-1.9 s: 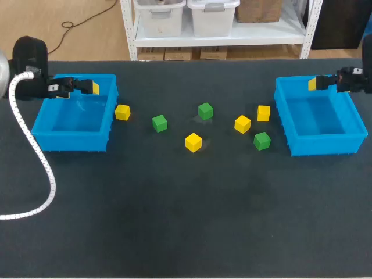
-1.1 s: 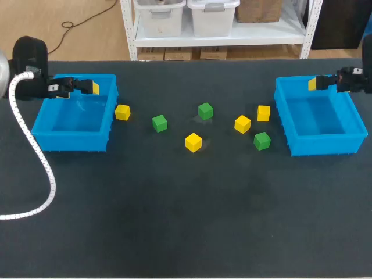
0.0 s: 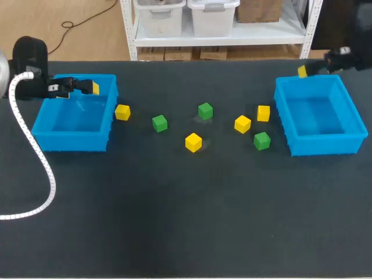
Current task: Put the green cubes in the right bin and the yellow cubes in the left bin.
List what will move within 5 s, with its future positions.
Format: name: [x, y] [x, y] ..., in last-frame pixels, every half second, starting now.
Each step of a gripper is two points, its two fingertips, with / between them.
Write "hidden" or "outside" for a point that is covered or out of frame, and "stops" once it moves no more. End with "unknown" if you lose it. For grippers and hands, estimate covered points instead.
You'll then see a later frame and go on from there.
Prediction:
green cube: [262, 141] [262, 141] [262, 141] [262, 141] [262, 141] [262, 141] [262, 141] [262, 141] [278, 98] [306, 106] [330, 121]
robot's right gripper: [302, 74]/[330, 70] [271, 87]/[300, 72] [252, 128]/[279, 108] [258, 147]/[285, 129] [257, 150]/[284, 133] [252, 152]/[278, 136] [249, 152]/[276, 137] [252, 151]/[269, 142] [255, 106]/[265, 100] [310, 92]/[324, 89] [294, 79]/[328, 70]

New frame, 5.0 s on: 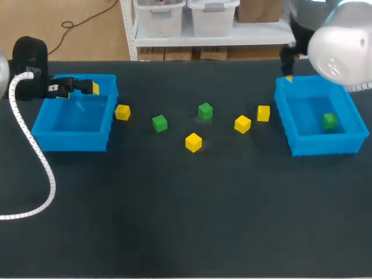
green cube: [205, 112] [205, 112] [205, 112] [205, 112] [205, 112] [205, 112] [205, 112] [208, 109] [239, 81] [279, 80] [311, 107]
robot's right gripper: [294, 79]/[328, 70] [254, 50]/[288, 34] [301, 62]/[339, 51] [249, 75]/[278, 57] [204, 92]/[228, 75] [191, 111]/[214, 96] [198, 114]/[222, 100] [199, 117]/[215, 108] [227, 83]/[236, 78] [292, 78]/[304, 76] [302, 95]/[325, 94]

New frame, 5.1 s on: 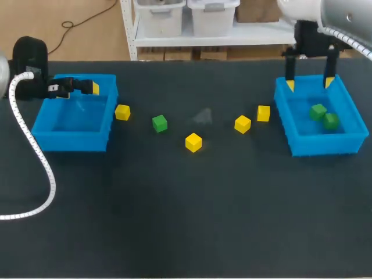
green cube: [160, 123] [160, 123] [160, 123] [160, 123] [160, 123] [166, 116] [199, 81] [255, 68] [305, 82] [316, 111] [314, 123]
robot's right gripper: [295, 89]/[324, 87] [219, 75]/[249, 63] [166, 97]/[194, 85] [153, 116]/[179, 102] [149, 126]/[175, 112] [152, 128]/[167, 120] [176, 93]/[186, 89] [249, 60]/[261, 59] [301, 84]/[313, 86] [317, 95]/[338, 99] [311, 92]/[345, 102]

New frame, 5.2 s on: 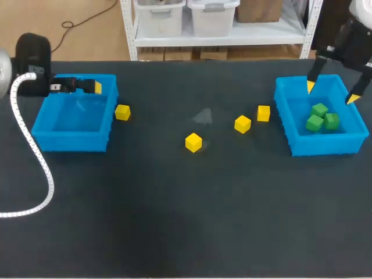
yellow cube: [194, 142] [194, 142] [194, 142] [192, 140] [187, 131] [182, 121] [131, 92] [72, 87] [69, 106] [73, 110] [73, 110]
robot's left gripper: [70, 91]/[97, 91] [122, 106]/[147, 119] [159, 120]/[179, 141] [173, 126]/[197, 143] [177, 133]/[201, 150] [184, 136]/[192, 142] [133, 80]/[142, 85] [56, 93]/[67, 96] [67, 87]/[88, 97] [143, 75]/[167, 96] [195, 97]/[218, 116]

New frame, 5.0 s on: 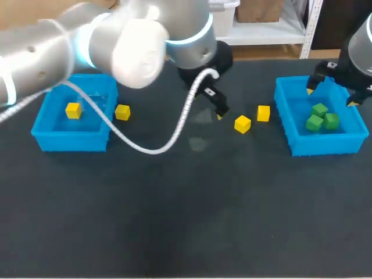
yellow cube: [242, 124] [242, 124] [242, 124] [236, 119] [198, 90] [117, 66] [82, 100] [84, 117] stops
robot's left gripper: [195, 97]/[218, 116] [224, 105]/[247, 124] [229, 108]/[251, 126] [231, 119]/[243, 128] [200, 85]/[208, 91] [106, 58]/[117, 63] [59, 85]/[74, 90] [91, 69]/[119, 82] [164, 60]/[184, 80] [211, 80]/[222, 104] [235, 91]/[244, 114]

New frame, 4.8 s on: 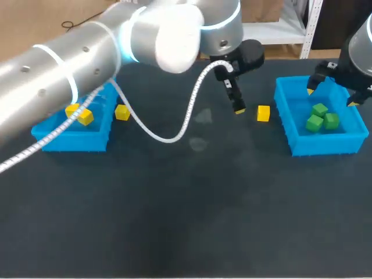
yellow cube: [263, 113] [263, 113] [263, 113] [263, 113] [262, 111] [256, 105] [220, 81] [168, 47] [102, 54] [68, 83] hidden
robot's left gripper: [229, 88]/[238, 112] [243, 93]/[251, 116] [253, 98]/[260, 120] [257, 99]/[265, 121] [255, 105]/[261, 120] [250, 106]/[254, 113] [224, 86]/[228, 93] [167, 46]/[174, 53] [89, 54]/[98, 59] [58, 87]/[68, 91] [46, 85]/[71, 99]

